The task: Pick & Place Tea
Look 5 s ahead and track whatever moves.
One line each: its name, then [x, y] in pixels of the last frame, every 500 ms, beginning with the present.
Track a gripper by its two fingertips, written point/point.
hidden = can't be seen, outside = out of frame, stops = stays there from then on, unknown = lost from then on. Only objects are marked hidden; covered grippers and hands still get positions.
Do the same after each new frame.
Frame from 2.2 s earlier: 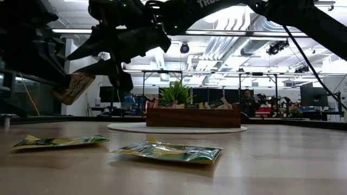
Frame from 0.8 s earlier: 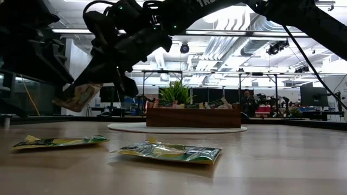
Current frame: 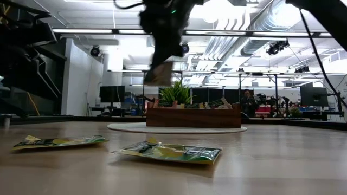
tan tea packet: [159, 74] [206, 51] [212, 71] [218, 91] [221, 104] [222, 105] [222, 107] [223, 111] stops
robot's left gripper: [60, 95]/[57, 99] [60, 95]/[58, 99] [65, 92]/[64, 93] [66, 91]/[66, 91] [66, 91]/[66, 91] [64, 93]/[64, 93] [64, 93]/[63, 93] [63, 94]/[61, 95] [63, 94]/[61, 95] [70, 88]/[66, 86] [60, 91]/[43, 84]
robot's right gripper: [151, 68]/[151, 68] [201, 45]/[201, 45] [205, 62]/[205, 62] [218, 84]/[218, 84] [217, 95]/[217, 95] [217, 99]/[217, 100] [213, 93]/[216, 95] [211, 83]/[214, 85] [217, 66]/[217, 68] [228, 46]/[228, 46] [193, 51]/[193, 51]

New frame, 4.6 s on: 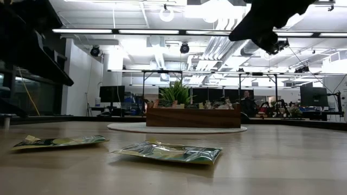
green and yellow tea packet: [61, 142] [61, 142] [61, 142] [61, 142] [61, 142] [61, 142] [61, 142] [61, 142] [55, 141] [50, 140] [63, 137]
robot's left gripper: [73, 85]/[66, 82] [56, 91]/[36, 82] [37, 114]/[7, 100] [27, 138]/outside [25, 142]/outside [13, 148]/[2, 123] [4, 150]/[1, 122] [12, 154]/[21, 126] [18, 154]/[28, 125] [17, 155]/[27, 126] [15, 158]/[25, 131]
robot's right gripper: [229, 40]/[229, 40] [171, 59]/[171, 59] [103, 103]/[103, 103] [106, 106]/[106, 106] [87, 109]/[87, 109] [90, 125]/[90, 125] [94, 132]/[94, 132] [94, 132]/[94, 132] [75, 154]/[75, 154] [75, 142]/[75, 142] [79, 135]/[79, 135]

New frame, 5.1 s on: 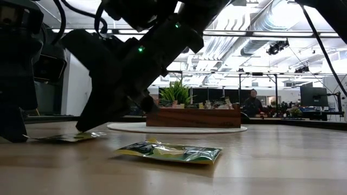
green and yellow tea packet: [66, 137] [68, 137] [68, 137] [68, 137] [62, 135] [51, 131] [48, 128] [50, 127] [52, 123] [68, 110] [106, 88]
robot's left gripper: [15, 158]/[26, 131] [16, 157]/[26, 132] [17, 157]/[27, 131] [20, 156]/[31, 131] [21, 156]/[31, 131] [30, 153]/[42, 129] [43, 148]/[56, 126] [39, 147]/[41, 145] [34, 144]/[34, 144] [62, 125]/[62, 125] [96, 102]/[96, 102]
robot's right gripper: [80, 129]/[80, 129] [93, 123]/[93, 123] [94, 123]/[94, 123] [103, 126]/[103, 126] [96, 138]/[96, 138] [77, 136]/[77, 136] [62, 124]/[62, 124] [61, 130]/[61, 130] [96, 78]/[96, 78] [117, 48]/[119, 54] [121, 46]/[126, 61]

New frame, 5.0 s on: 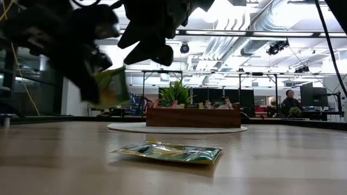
green and yellow tea packet: [106, 88] [115, 84] [123, 81] [130, 77] [132, 76] [131, 79] [139, 80] [166, 67] [187, 46] [195, 25] [204, 4]
robot's left gripper: [96, 102]/[96, 102] [122, 86]/[122, 86] [122, 86]/[122, 86] [122, 86]/[122, 86] [124, 85]/[124, 85] [123, 87]/[123, 87] [111, 73]/[110, 73] [104, 60]/[103, 59] [150, 34]/[150, 33] [184, 19]/[185, 15] [191, 13]/[192, 1]
robot's right gripper: [121, 46]/[126, 61] [118, 44]/[123, 59] [128, 59]/[131, 66] [135, 66]/[139, 75] [129, 65]/[132, 70] [133, 71]/[133, 71] [143, 80]/[143, 80] [166, 51]/[166, 51] [201, 37]/[201, 37] [211, 11]/[211, 11] [211, 6]/[211, 6]

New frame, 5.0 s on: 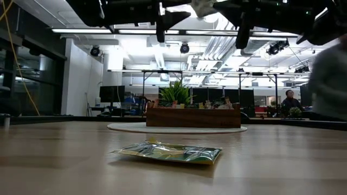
green and yellow tea packet: [204, 4] [203, 7] [202, 9] [202, 10] [202, 15] [202, 23] [201, 32] [195, 58] [191, 82] [196, 90] [194, 96]
robot's left gripper: [191, 13]/[192, 1] [191, 12]/outside [194, 14]/[195, 1] [203, 11]/outside [203, 7]/[203, 6] [203, 7]/[203, 7] [203, 20]/[203, 20] [196, 49]/[196, 49] [193, 78]/[193, 78] [200, 85]/[200, 85] [196, 91]/[196, 91]
robot's right gripper: [211, 6]/[211, 6] [210, 10]/[210, 10] [210, 10]/[210, 10] [210, 10]/[210, 10] [210, 11]/[210, 11] [210, 10]/[210, 10] [212, 6]/[211, 16] [226, 10]/[227, 20] [229, 9]/[230, 19] [229, 11]/[230, 21] [228, 12]/[230, 22]

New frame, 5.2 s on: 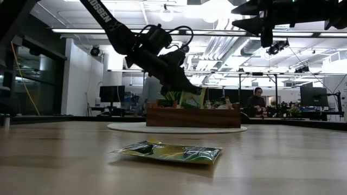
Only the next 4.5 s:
green and yellow tea packet: [192, 99] [193, 109] stops
green and yellow tea packet: [168, 152] [168, 152] [168, 152] [168, 152] [168, 152] [168, 152] [168, 152] [168, 152] [168, 150] [163, 147]
robot's left gripper: [195, 92]/[195, 91] [194, 93]/[197, 89] [187, 78]/[188, 75] [159, 88]/[157, 86] [110, 76]/[103, 73] [102, 102]/[94, 100] [114, 131]/[112, 125] [127, 126]/[125, 102] [115, 157]/[113, 126] [113, 159]/[111, 127]
robot's right gripper: [228, 13]/[230, 23] [228, 14]/[229, 24] [228, 13]/[228, 23] [215, 4]/[215, 13] [213, 1]/[213, 3] [232, 59]/[232, 59] [203, 109]/[203, 109] [205, 132]/[205, 132] [214, 148]/[214, 148] [212, 155]/[212, 155]

